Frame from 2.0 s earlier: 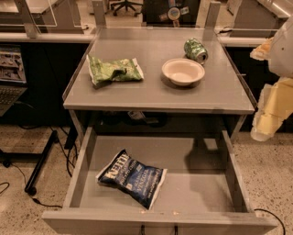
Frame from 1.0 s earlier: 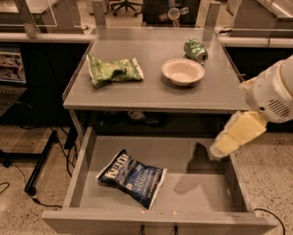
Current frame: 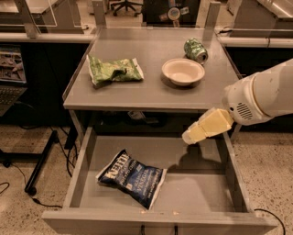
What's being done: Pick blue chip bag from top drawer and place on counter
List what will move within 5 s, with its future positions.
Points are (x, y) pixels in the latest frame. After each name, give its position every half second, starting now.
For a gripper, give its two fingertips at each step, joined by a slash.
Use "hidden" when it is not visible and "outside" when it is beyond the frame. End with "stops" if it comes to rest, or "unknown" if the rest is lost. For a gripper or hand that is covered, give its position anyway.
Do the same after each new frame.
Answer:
robot gripper: (185, 139)/(225, 90) (169, 151)/(209, 111) (148, 167)/(185, 134) (145, 168)/(183, 136) (141, 169)/(180, 138) (123, 183)/(167, 152) (110, 180)/(157, 153) (104, 185)/(153, 156) (98, 190)/(149, 158) (98, 187)/(146, 157) (101, 182)/(142, 157)

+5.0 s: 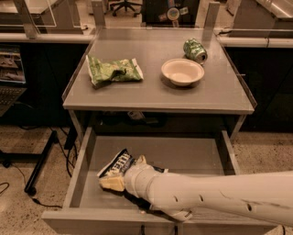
blue chip bag: (134, 178) (132, 176) (133, 176) (126, 178) (111, 176) (97, 173) (96, 166) (114, 139) (133, 120) (132, 119) (148, 105)
robot gripper: (101, 182)/(142, 157) (109, 174)/(134, 160) (113, 171)/(130, 161) (109, 171)/(125, 162) (92, 172)/(108, 159) (74, 170)/(92, 154) (72, 164)/(89, 147) (90, 138)/(107, 120) (108, 117)/(125, 97) (107, 116)/(125, 97) (122, 100)/(142, 80)

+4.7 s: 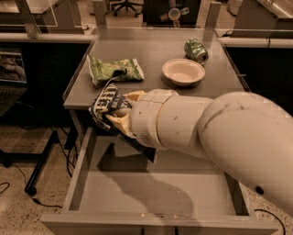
blue chip bag: (131, 118) (156, 98) (167, 90) (178, 82) (203, 70) (210, 53) (209, 47) (207, 43) (213, 33) (215, 42) (217, 51)
robot gripper: (106, 116)/(124, 96) (130, 92)/(151, 71) (141, 82)/(161, 61) (152, 74)/(173, 53) (180, 60)/(203, 40) (191, 43)/(208, 28) (190, 37)/(206, 24) (188, 34)/(205, 20) (195, 24)/(210, 11) (198, 33)/(211, 21) (201, 42)/(213, 31)

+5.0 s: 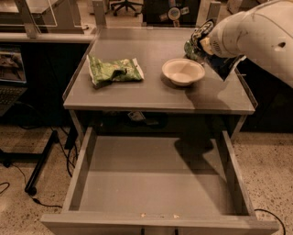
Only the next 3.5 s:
blue chip bag: (217, 51) (217, 58) (217, 66) (217, 70) (217, 72) (217, 72) (205, 78) (194, 84)
robot gripper: (201, 42)/(213, 31) (201, 49)/(213, 38) (201, 56)/(213, 45) (201, 61)/(214, 49) (201, 62)/(214, 50) (201, 62)/(214, 50) (193, 69)/(217, 45) (185, 76)/(220, 40)

